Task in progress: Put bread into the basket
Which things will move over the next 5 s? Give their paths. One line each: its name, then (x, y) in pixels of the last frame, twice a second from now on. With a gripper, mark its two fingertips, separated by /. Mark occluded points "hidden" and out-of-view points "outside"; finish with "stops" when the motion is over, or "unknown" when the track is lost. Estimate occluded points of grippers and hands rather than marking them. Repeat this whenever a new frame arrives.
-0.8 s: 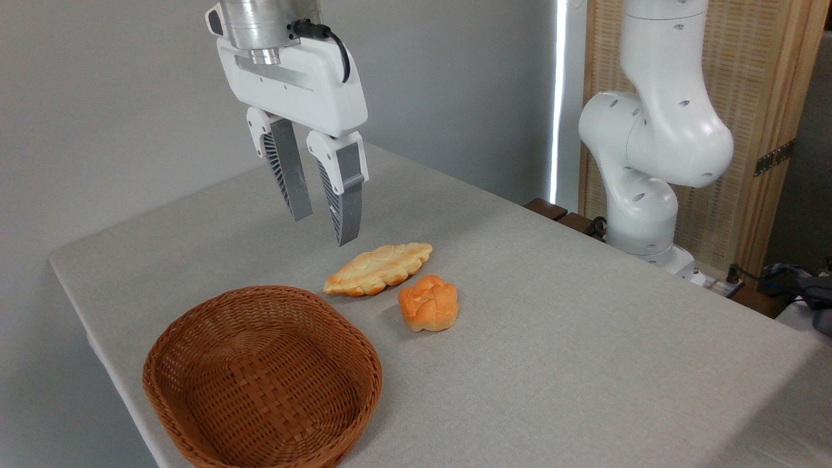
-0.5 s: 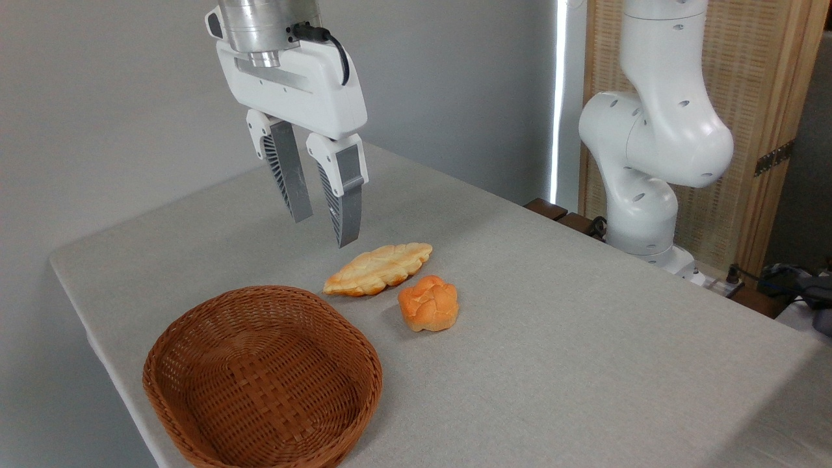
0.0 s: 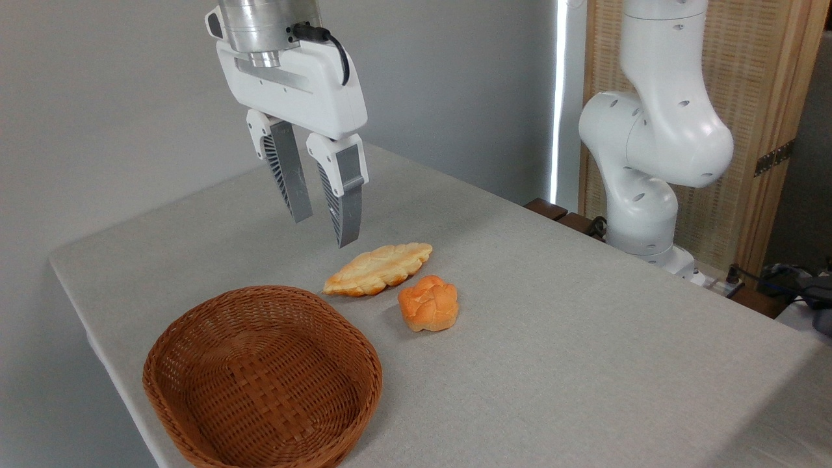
white gripper with grey fingers: (302, 220)/(347, 244) (308, 224)/(354, 248) (370, 230)/(406, 259) (385, 250)/(418, 280) (398, 265)/(429, 297) (406, 270)/(434, 302) (412, 275)/(437, 308) (415, 278)/(439, 311) (420, 282)/(443, 313) (420, 285)/(442, 317) (420, 289)/(440, 316)

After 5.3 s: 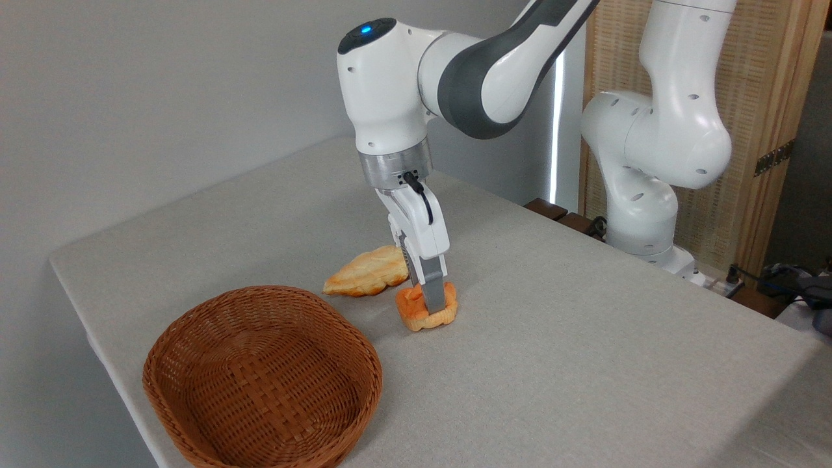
round orange bread roll: (426, 304) (402, 252) (307, 265) (233, 318) (222, 335) (220, 337) (220, 343) (220, 364) stops
white gripper with grey fingers: (421, 292)/(437, 311) (398, 239)/(413, 257) (304, 250)/(320, 271) (234, 303)/(247, 326) (224, 321)/(235, 345) (221, 322)/(233, 354) (219, 318)/(233, 357) (223, 305)/(240, 350) (256, 262)/(283, 304) (296, 216)/(338, 248) (295, 213)/(339, 241)

